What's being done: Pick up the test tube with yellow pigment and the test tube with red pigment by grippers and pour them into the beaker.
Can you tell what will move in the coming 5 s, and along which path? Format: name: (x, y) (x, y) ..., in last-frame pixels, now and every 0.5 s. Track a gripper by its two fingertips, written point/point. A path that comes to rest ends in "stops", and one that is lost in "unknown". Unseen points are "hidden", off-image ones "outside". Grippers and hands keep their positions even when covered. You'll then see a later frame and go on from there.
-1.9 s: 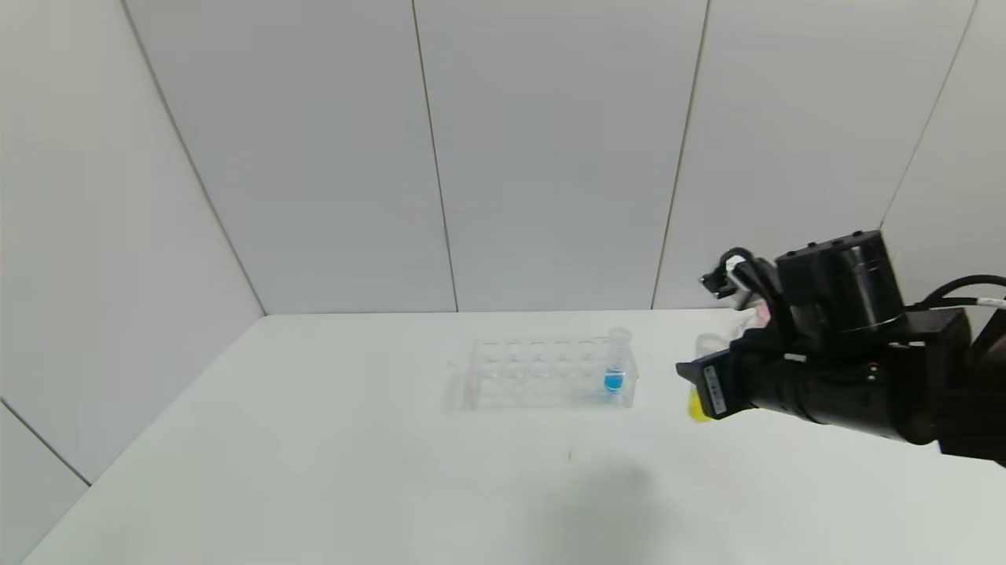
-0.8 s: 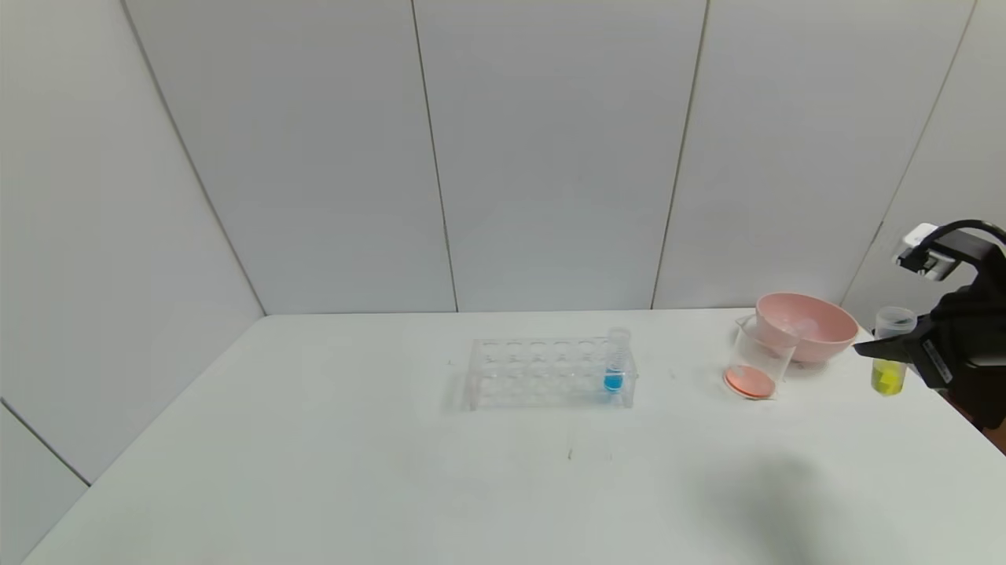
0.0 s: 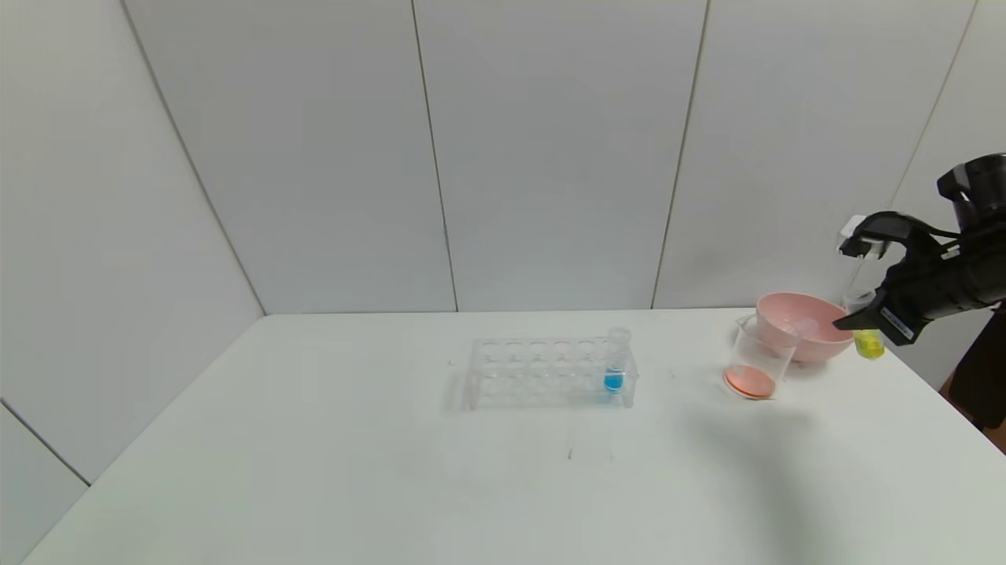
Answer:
test tube with yellow pigment: (863, 323) (854, 318) (843, 313) (834, 309) (830, 307) (828, 307) (835, 309) (844, 309) (846, 308) stops
robot's right gripper: (841, 325)/(852, 312) (835, 322)/(843, 307) (824, 322)/(828, 306) (824, 320)/(827, 302) (821, 319)/(822, 301) (814, 318)/(814, 299) (824, 319)/(823, 300) (829, 319)/(827, 300) (833, 318)/(830, 299) stops

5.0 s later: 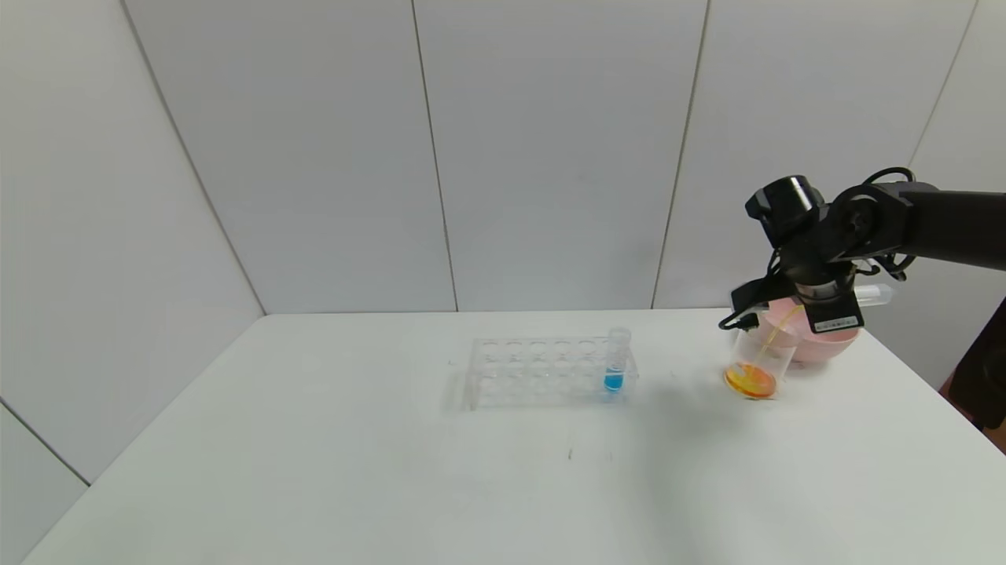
test tube with yellow pigment: (847, 300) (852, 291) (855, 288) (874, 298) (903, 313) (912, 307) (896, 291) (848, 289) (817, 289) (800, 296) (797, 301)
robot's right gripper: (836, 312)/(830, 293) (843, 301)/(835, 282) (842, 300)/(835, 280) (867, 319)/(862, 298) (887, 331)/(891, 313) (894, 290)/(911, 279) (892, 266)/(913, 265) (840, 269)/(859, 268) (810, 263)/(829, 263) (796, 274)/(813, 274) (794, 278)/(811, 278)

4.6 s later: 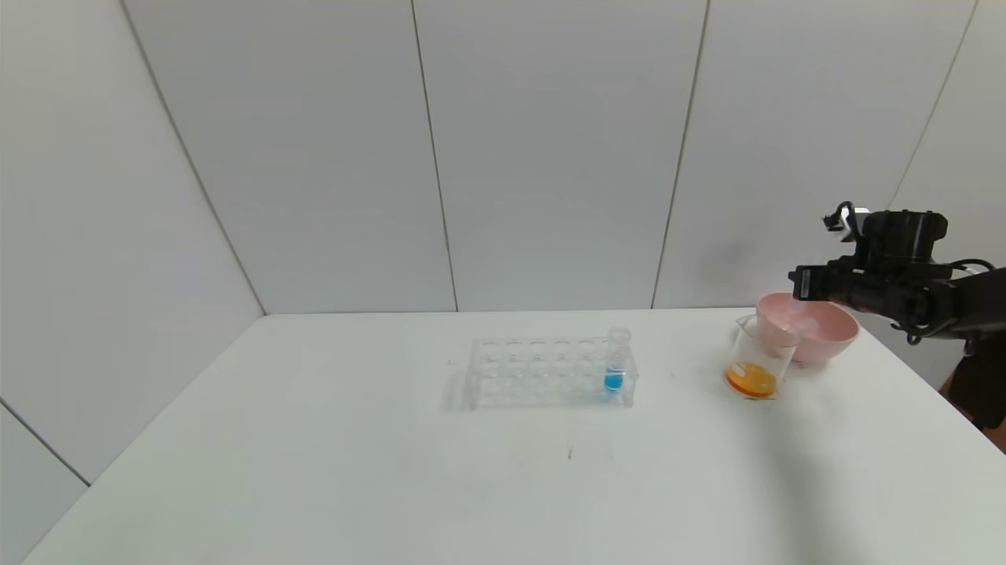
test tube with yellow pigment: (798, 298) (797, 302) (794, 311) (797, 321) stops
robot's right gripper: (794, 276)/(812, 276) (794, 277)/(812, 277) (792, 276)/(821, 276) (787, 271)/(835, 271) (784, 264)/(844, 266) (794, 283)/(865, 285) (892, 288)/(975, 287) outside outside stops

